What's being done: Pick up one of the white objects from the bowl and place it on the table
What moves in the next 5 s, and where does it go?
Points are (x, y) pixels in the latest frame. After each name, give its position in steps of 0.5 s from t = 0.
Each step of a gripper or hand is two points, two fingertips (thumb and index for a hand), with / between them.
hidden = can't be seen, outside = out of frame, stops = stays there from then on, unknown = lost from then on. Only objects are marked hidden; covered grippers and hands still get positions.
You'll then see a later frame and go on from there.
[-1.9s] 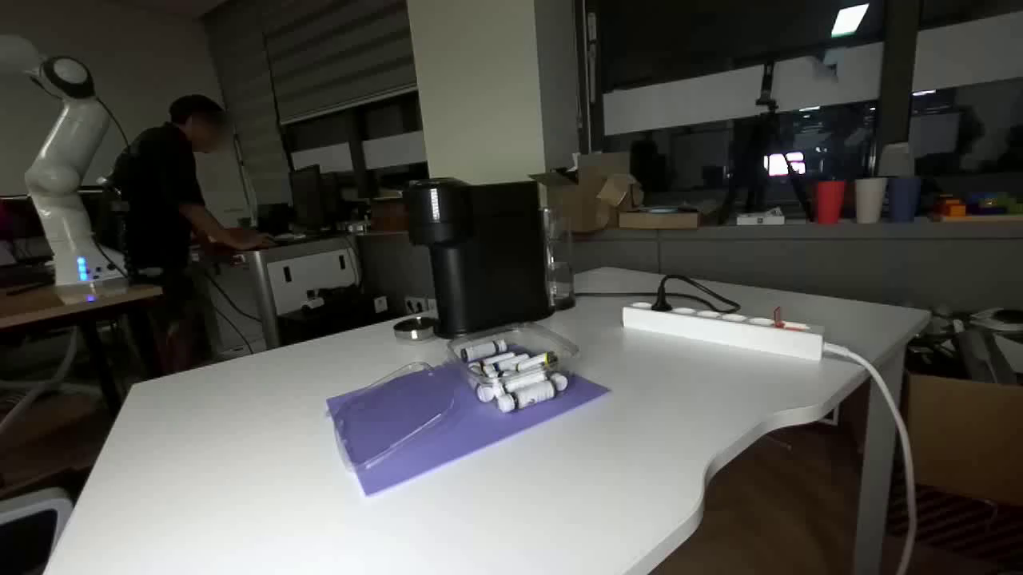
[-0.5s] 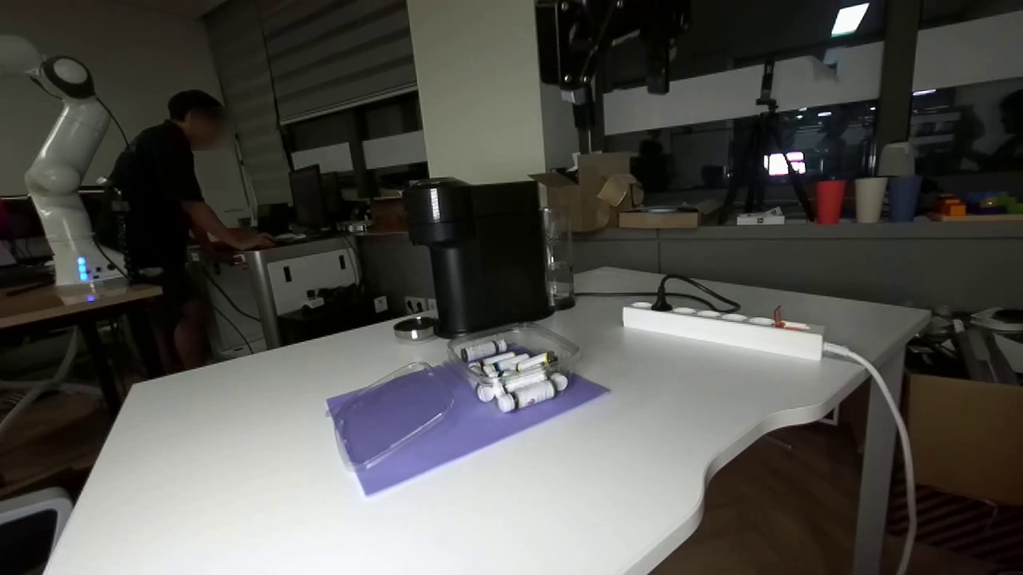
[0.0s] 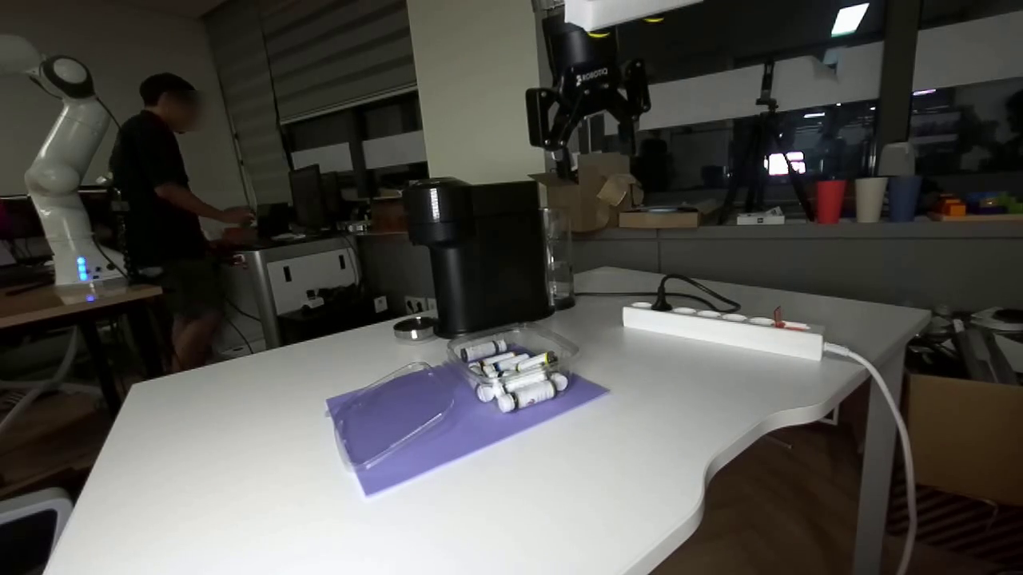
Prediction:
person's hand: (246, 212)/(256, 219) (186, 152)/(191, 144) (189, 147)/(194, 138) (217, 193)/(223, 195) (235, 234)/(238, 243) (237, 244)/(239, 254) stops
gripper: (623, 154)/(567, 177) (624, 153)/(567, 176) (621, 157)/(566, 177) (615, 183)/(569, 197) (570, 220)/(533, 237) (524, 259)/(498, 283) (504, 271)/(488, 296) (508, 283)/(493, 308) (507, 285)/(493, 309) (495, 299)/(489, 323) (492, 318)/(491, 340)

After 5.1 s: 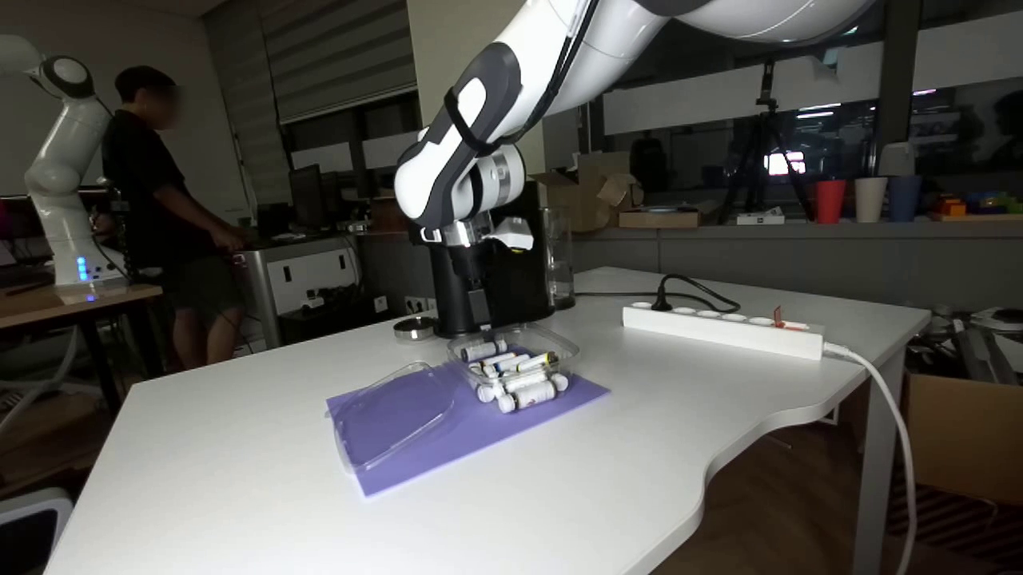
person's hand: (238, 241)/(245, 249) (242, 237)/(252, 242) (242, 241)/(253, 245) (238, 242)/(248, 246) (236, 235)/(246, 240) (235, 238)/(246, 242) (232, 230)/(243, 236) (224, 243)/(235, 249) (215, 248)/(225, 255) (211, 249)/(219, 256) (208, 248)/(215, 257)
gripper: (491, 318)/(491, 340) (486, 320)/(489, 341) (486, 327)/(490, 345) (485, 336)/(488, 355) (484, 335)/(488, 355) (479, 325)/(482, 345) (475, 321)/(477, 343) (476, 326)/(478, 348) (488, 339)/(488, 356) (485, 340)/(485, 354) (488, 354)/(487, 360)

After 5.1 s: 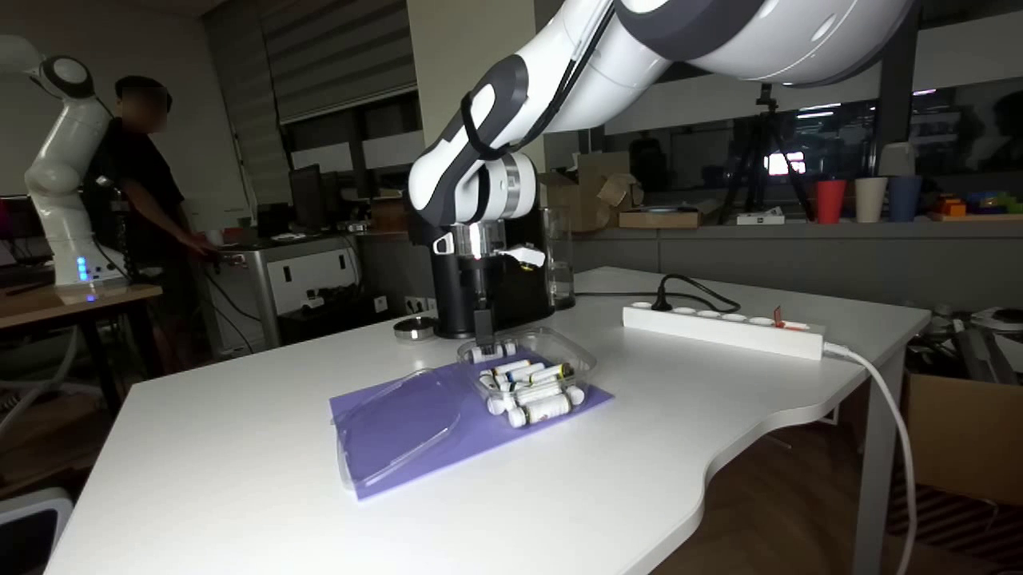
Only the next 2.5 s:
white tube with dark label: (492, 353) (492, 353) (491, 345) (485, 287) (512, 295) (542, 321)
person's hand: (208, 248)/(214, 257) (205, 248)/(211, 260) (205, 246)/(209, 259) (203, 245)/(207, 258) (197, 251)/(195, 263) (190, 257)/(184, 268)
gripper: (491, 354)/(490, 362) (496, 353)/(494, 363) (497, 348)/(496, 353) (481, 289)/(480, 292) (522, 283)/(523, 279) (537, 331)/(540, 327)

